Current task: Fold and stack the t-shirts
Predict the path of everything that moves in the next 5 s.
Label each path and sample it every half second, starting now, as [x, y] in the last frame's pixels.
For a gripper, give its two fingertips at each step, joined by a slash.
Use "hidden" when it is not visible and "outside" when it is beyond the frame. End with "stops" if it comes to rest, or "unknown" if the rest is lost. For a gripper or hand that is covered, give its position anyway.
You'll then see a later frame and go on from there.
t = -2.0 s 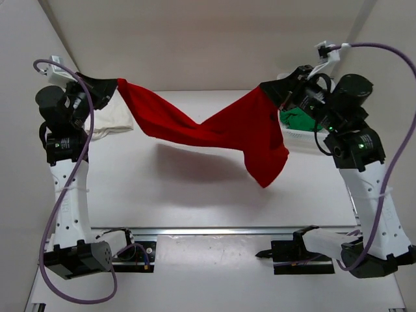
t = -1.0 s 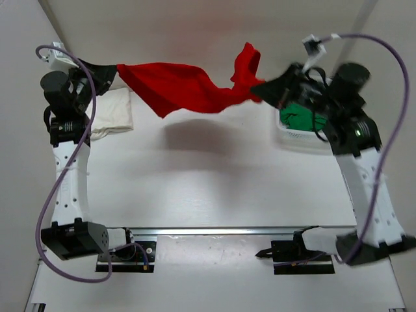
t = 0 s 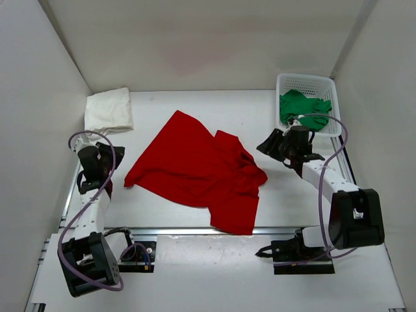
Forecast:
red t-shirt: [199, 171] [199, 171] [202, 140] [200, 136] [200, 136] [200, 136] [200, 136] [201, 136] [202, 135] [202, 135] [211, 127]
robot's left gripper: [121, 151]/[123, 147] [176, 156]/[181, 153] [178, 136]/[182, 133] [180, 131]/[181, 130] [137, 181]/[144, 173] [149, 183]/[152, 178] [146, 179]/[149, 173] [145, 176]/[145, 176] [146, 156]/[146, 156] [150, 158]/[150, 158] [149, 112]/[149, 112]
robot's right gripper: [257, 148]/[263, 151] [245, 170]/[245, 170] [242, 117]/[242, 117] [242, 125]/[249, 126] [240, 179]/[247, 179] [241, 178]/[248, 178] [242, 177]/[249, 177] [253, 173]/[260, 175] [263, 176]/[273, 179] [264, 171]/[266, 172] [273, 136]/[273, 136]

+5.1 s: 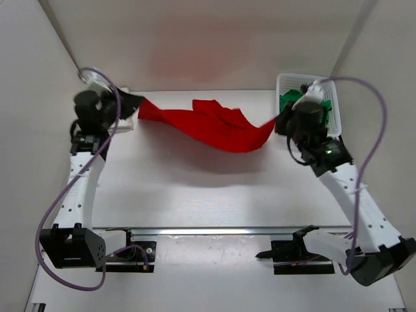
red t-shirt: [213, 125] [211, 118] [207, 122] [213, 63] [202, 105] [204, 145] [204, 144] [202, 136] stops
robot's left gripper: [142, 97]/[142, 96] [110, 53]/[110, 53] [147, 80]/[147, 80] [106, 27]/[106, 27] [128, 116]/[128, 116] [131, 171]/[131, 171] [130, 157]/[130, 156] [127, 146]/[127, 146] [128, 147]/[130, 142] [135, 161]/[138, 155] [138, 166]/[139, 164]
robot's right gripper: [277, 117]/[277, 117] [307, 39]/[307, 39] [270, 70]/[270, 70] [319, 8]/[319, 8] [266, 149]/[266, 149] [268, 191]/[268, 191] [267, 173]/[267, 173] [259, 130]/[259, 130] [255, 115]/[256, 115] [265, 154]/[267, 154] [267, 158]/[271, 160]

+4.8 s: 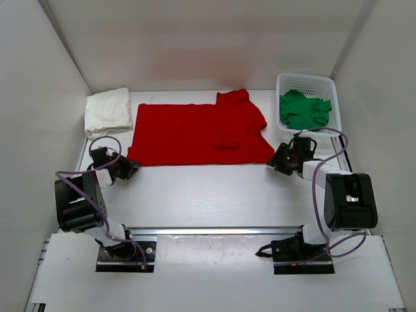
red t-shirt: [202, 133] [203, 133] [204, 141] [205, 150] [205, 156] stops
robot's left gripper: [137, 169]/[139, 163] [138, 163]/[138, 163] [134, 183]/[134, 183] [138, 171]/[144, 166] [189, 172]/[193, 171] [197, 182]/[201, 182] stops
robot's right gripper: [268, 163]/[274, 167] [269, 162]/[269, 162] [275, 191]/[275, 191] [271, 185]/[278, 190] [244, 176]/[249, 177] [237, 175]/[240, 176] [224, 149]/[227, 150] [238, 168]/[240, 169] [235, 174]/[239, 175] [230, 164]/[230, 164] [215, 155]/[222, 155]

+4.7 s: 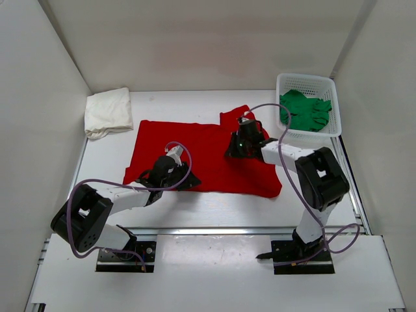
robot's left gripper: [198, 183]/[201, 182] [195, 183]/[199, 182] [175, 180]/[178, 178] [162, 194]/[166, 191] [164, 128]/[166, 126] [144, 119]/[150, 116] [144, 122]/[149, 120] [148, 125]/[148, 125] [149, 114]/[149, 114] [149, 116]/[149, 116] [146, 125]/[146, 125]
robot's right gripper: [225, 155]/[225, 155] [220, 160]/[228, 160] [267, 183]/[267, 183] [274, 189]/[275, 190] [243, 166]/[243, 166] [239, 169]/[239, 169] [238, 168]/[238, 168] [244, 126]/[250, 128] [246, 100]/[253, 102] [248, 110]/[249, 110] [251, 110]/[251, 110]

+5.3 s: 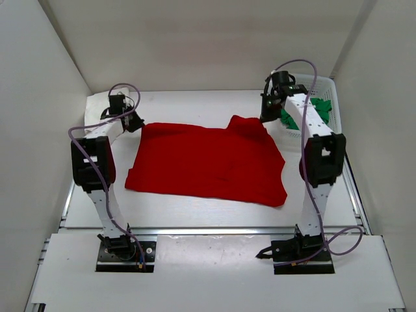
red t-shirt: [208, 162] [207, 168] [206, 174] stops
robot's left gripper: [143, 124]/[143, 124] [137, 129]/[137, 129] [131, 139]/[131, 139] [126, 153]/[130, 148] [159, 140]/[159, 139] [154, 161]/[154, 161] [144, 163]/[144, 163] [164, 163]/[164, 163] [142, 173]/[142, 173] [158, 160]/[158, 160] [172, 165]/[172, 165]
robot's right gripper: [260, 121]/[260, 121] [265, 145]/[265, 145] [271, 169]/[271, 169] [263, 188]/[267, 189] [243, 156]/[243, 156] [239, 169]/[239, 169] [236, 179]/[236, 179] [236, 175]/[243, 174] [236, 175]/[237, 175] [232, 176]/[232, 176] [229, 196]/[231, 196]

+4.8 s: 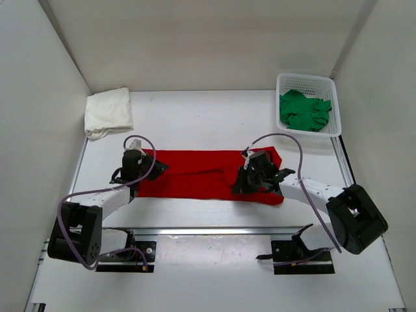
robot's left gripper: [169, 166]/[169, 166] [203, 170]/[203, 170] [225, 187]/[229, 186] [230, 183]/[232, 182] [226, 184]/[231, 182] [229, 183]/[232, 182] [229, 180]/[229, 180] [225, 178]/[225, 178] [212, 183]/[212, 183] [208, 188]/[208, 188] [206, 188]/[206, 188]
robot's right gripper: [231, 192]/[231, 192] [246, 178]/[248, 178] [253, 181]/[255, 182] [252, 183]/[254, 184] [253, 182]/[255, 183] [251, 185]/[253, 185] [251, 189]/[253, 189] [238, 193]/[242, 193] [233, 182]/[237, 183] [229, 180]/[231, 181] [226, 183]/[226, 183]

